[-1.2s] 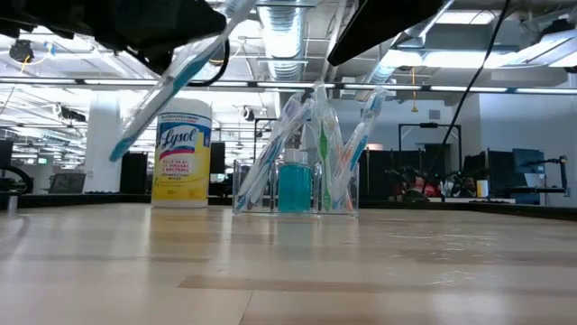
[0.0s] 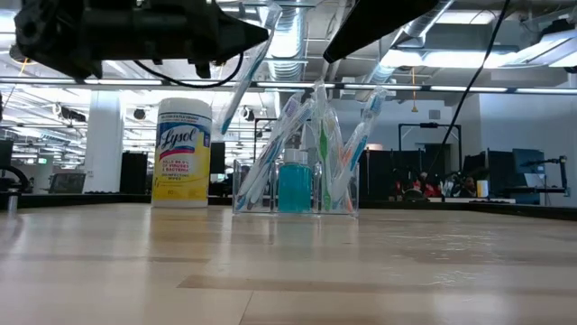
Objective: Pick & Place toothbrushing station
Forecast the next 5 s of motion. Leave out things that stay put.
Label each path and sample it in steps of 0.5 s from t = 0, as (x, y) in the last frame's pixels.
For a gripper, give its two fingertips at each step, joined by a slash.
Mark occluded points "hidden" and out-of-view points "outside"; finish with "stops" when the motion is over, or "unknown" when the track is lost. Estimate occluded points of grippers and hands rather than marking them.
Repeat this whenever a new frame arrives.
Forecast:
plastic-wrapped blue toothbrush: (250, 70) (256, 65) (261, 81) (266, 101) (265, 120) (262, 139) (261, 147) stops
robot's left gripper: (267, 33)/(267, 33) (269, 32)/(269, 32) (270, 35)/(270, 35) (278, 61)/(278, 61) (286, 89)/(286, 89) (281, 106)/(281, 106) (273, 114)/(273, 114) (270, 119)/(270, 119) (268, 119)/(271, 117) (258, 102)/(262, 97) (214, 60)/(211, 51)
robot's right gripper: (330, 56)/(327, 59) (330, 57)/(327, 59) (327, 59)/(324, 62) (326, 61)/(323, 63) (326, 60)/(323, 63) (327, 61)/(324, 63) (327, 61)/(324, 63) (327, 61)/(324, 63) (327, 61)/(324, 63) (327, 61)/(325, 63) (337, 75)/(336, 73)

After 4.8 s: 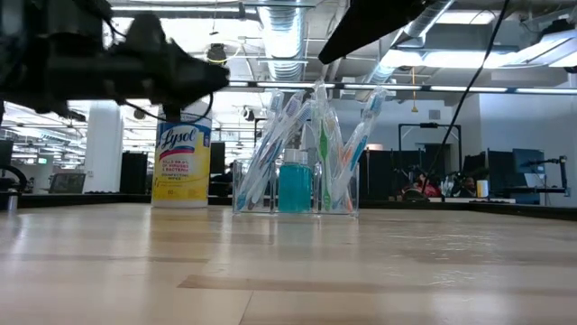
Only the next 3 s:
robot's left gripper: (232, 84)/(232, 75) (188, 64)/(184, 54) (180, 43)/(175, 33) (174, 52)/(169, 43) (167, 55)/(162, 46) (161, 53)/(156, 44) (138, 63)/(128, 52)
robot's right gripper: (322, 60)/(322, 61) (371, 58)/(371, 56) (443, 3)/(441, 7) outside (456, 17)/(452, 23) (465, 45)/(462, 51) (471, 67)/(465, 74)

